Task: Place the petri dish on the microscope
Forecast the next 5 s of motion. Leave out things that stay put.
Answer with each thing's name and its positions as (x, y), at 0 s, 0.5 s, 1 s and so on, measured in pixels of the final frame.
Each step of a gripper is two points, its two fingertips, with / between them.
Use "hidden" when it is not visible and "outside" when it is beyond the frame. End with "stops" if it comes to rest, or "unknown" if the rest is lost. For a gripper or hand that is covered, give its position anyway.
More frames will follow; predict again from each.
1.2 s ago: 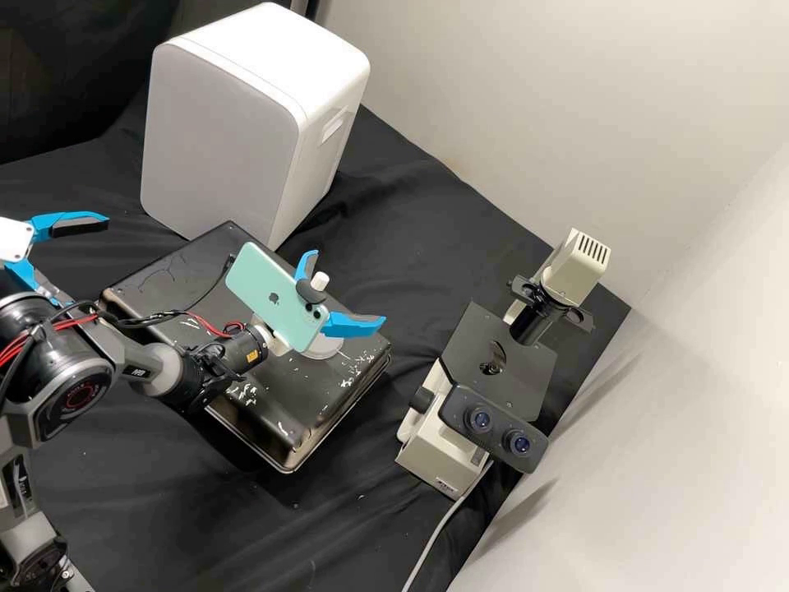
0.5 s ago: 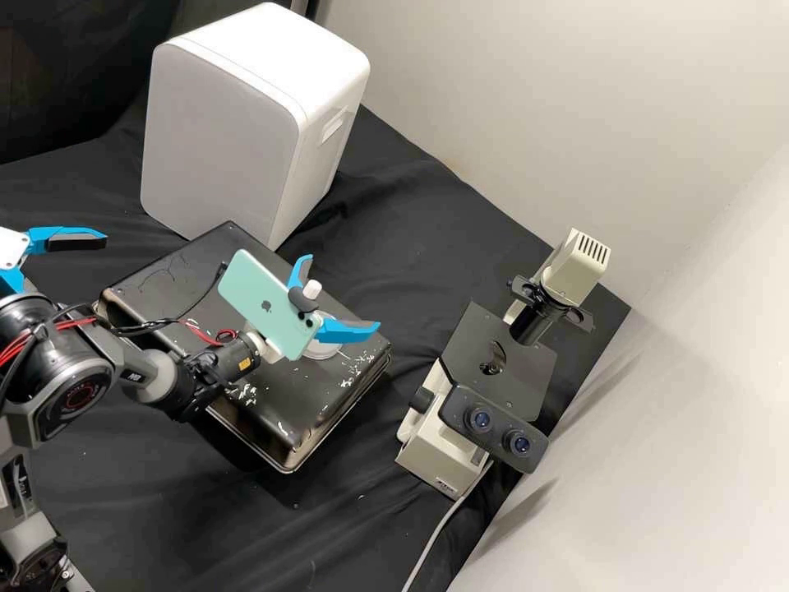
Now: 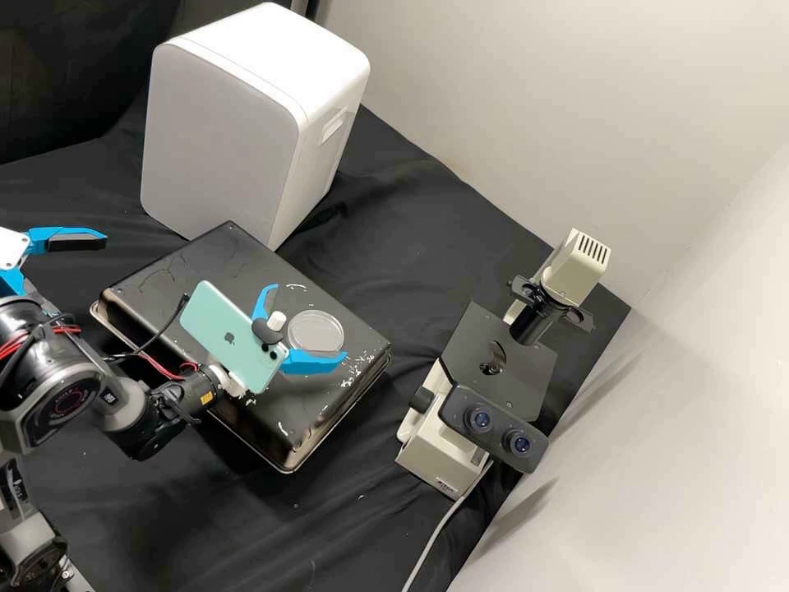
clear round petri dish: (316, 334) (316, 334) (316, 334) (316, 334) (316, 334) (323, 335) (329, 336) (343, 336) (373, 336) (399, 338) (410, 339)
right gripper: (276, 285)/(346, 355) (280, 301)/(347, 370) (288, 297)/(351, 363) (295, 294)/(355, 356) (303, 291)/(359, 349) (312, 293)/(365, 350) (321, 295)/(371, 352) (337, 295)/(384, 354) (368, 294)/(413, 358) (397, 297)/(439, 359) (407, 300)/(449, 357)

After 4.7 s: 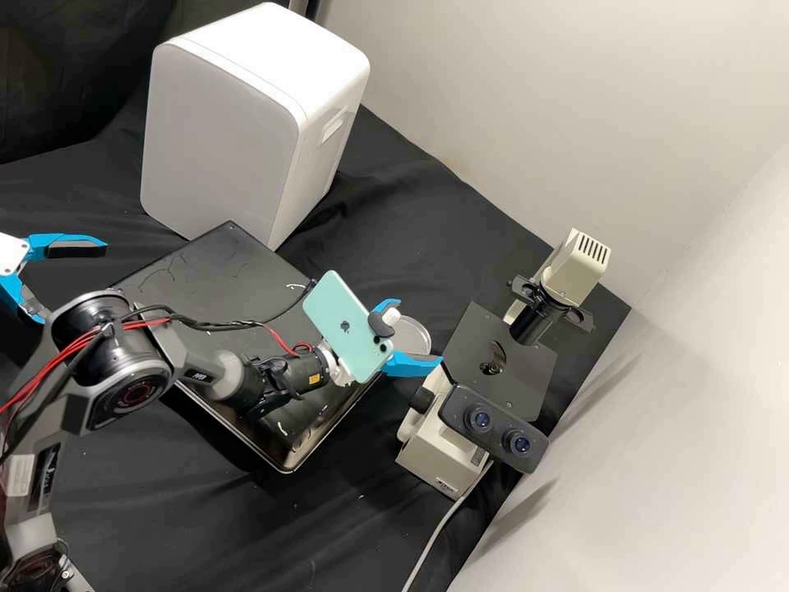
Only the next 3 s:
clear round petri dish: (403, 340) (413, 338) (410, 332) (396, 313) (407, 318) (449, 338) (446, 343)
right gripper: (401, 301)/(443, 359) (411, 300)/(452, 356) (408, 294)/(450, 350) (394, 275)/(437, 330) (404, 280)/(446, 338) (447, 299)/(488, 361) (443, 306)/(485, 363)

